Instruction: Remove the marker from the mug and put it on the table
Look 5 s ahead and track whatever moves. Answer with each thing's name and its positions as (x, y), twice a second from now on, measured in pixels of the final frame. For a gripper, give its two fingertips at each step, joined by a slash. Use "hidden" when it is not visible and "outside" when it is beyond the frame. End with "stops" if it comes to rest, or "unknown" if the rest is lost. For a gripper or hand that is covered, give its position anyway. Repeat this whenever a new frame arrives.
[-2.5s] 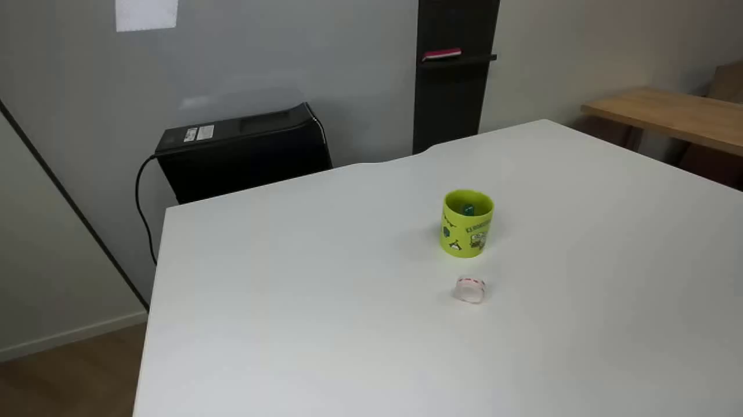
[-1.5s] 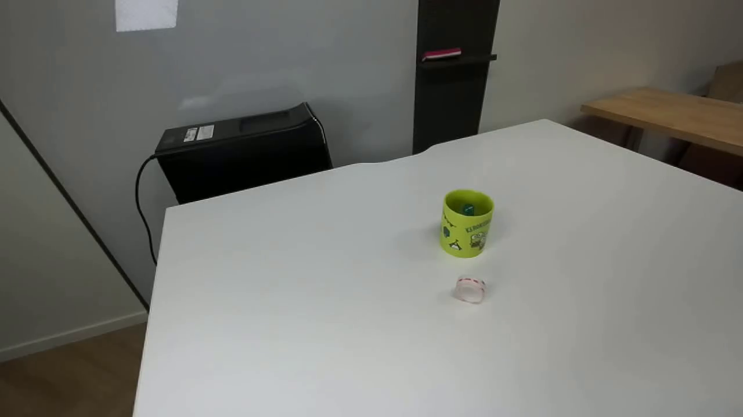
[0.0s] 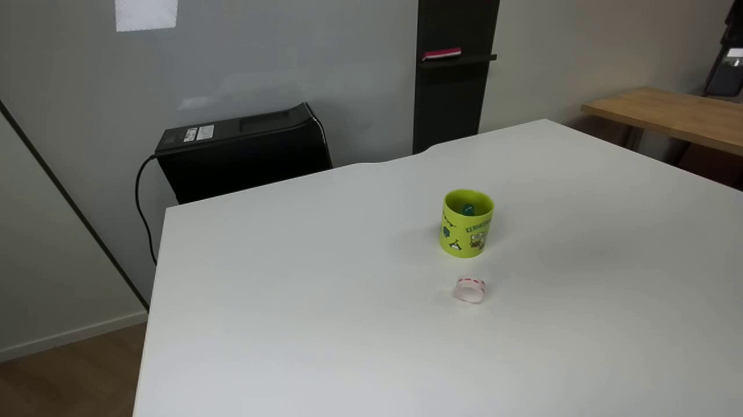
gripper: (719, 82)/(720, 92) (635, 72)/(637, 99) (574, 69)/(556, 97) (545, 83)/(517, 109) (525, 113)/(494, 139) (516, 133)/(483, 160) (515, 134)/(483, 160) (518, 135)/(486, 162) (524, 141)/(495, 172) (517, 157)/(488, 189) (506, 157)/(476, 187)

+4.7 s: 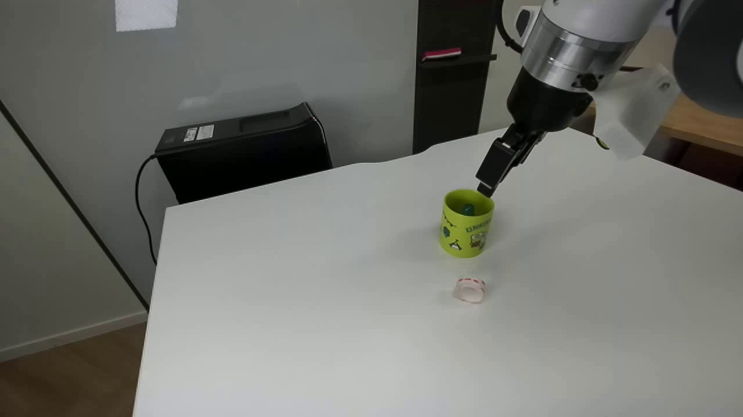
green patterned marker: (466, 221) (466, 221) (466, 221) (466, 221) hidden hidden hidden hidden (474, 209) stops
gripper: (514, 160)/(485, 190) (503, 159)/(473, 188) (497, 173)/(468, 203) (491, 175)/(462, 205) (490, 180)/(462, 210) (493, 182)/(464, 211) (482, 191)/(467, 205) (474, 195)/(472, 196) (479, 184)/(479, 184) (488, 166)/(487, 167) (494, 160)/(478, 173)

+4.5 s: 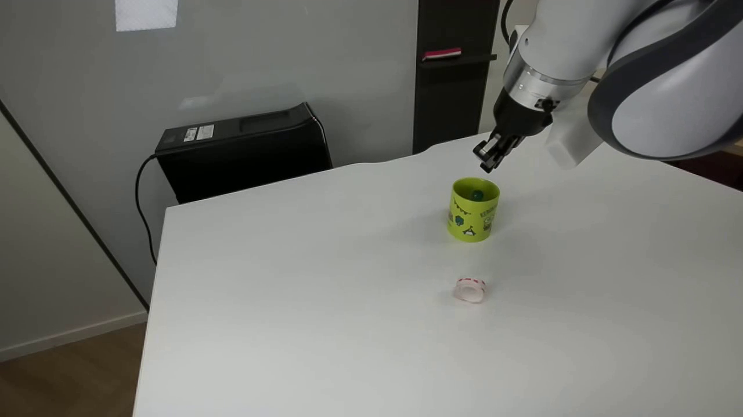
green patterned marker: (474, 209) (474, 209) (474, 209) (474, 209) hidden hidden hidden (482, 197) (491, 167) (502, 132) (490, 111)
lime green cartoon mug: (474, 210) (474, 210) (474, 210) (474, 210) (474, 210) (474, 210) (475, 206) (476, 202) (479, 197) stops
gripper: (488, 165)/(487, 167) (495, 160)/(477, 174) (499, 161)/(466, 186) (502, 168)/(468, 192) (505, 173)/(471, 196) (500, 181)/(474, 198) (488, 189)/(482, 194) (490, 183)/(485, 187) (499, 151)/(493, 155) (512, 114)/(506, 117) (506, 87)/(500, 90)

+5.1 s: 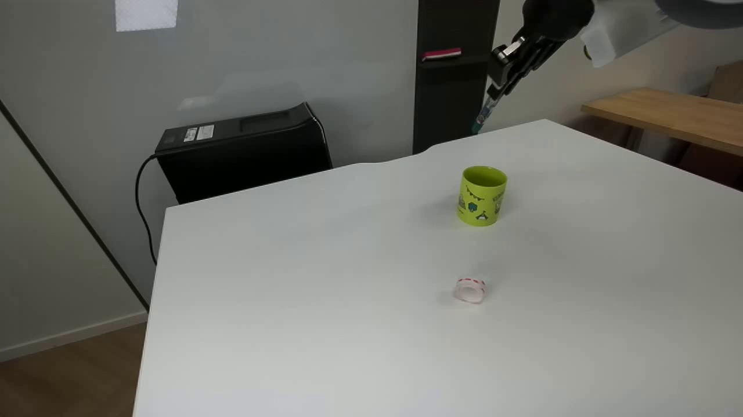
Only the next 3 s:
green patterned marker: (488, 109) (448, 149) (443, 183) (441, 200) (463, 254) (468, 271) (465, 272)
gripper: (500, 90)/(494, 93) (461, 131)/(456, 134) (453, 172)/(448, 176) (454, 189)/(448, 193) (467, 207)/(454, 218) (495, 212)/(463, 236) (527, 199)/(491, 222)

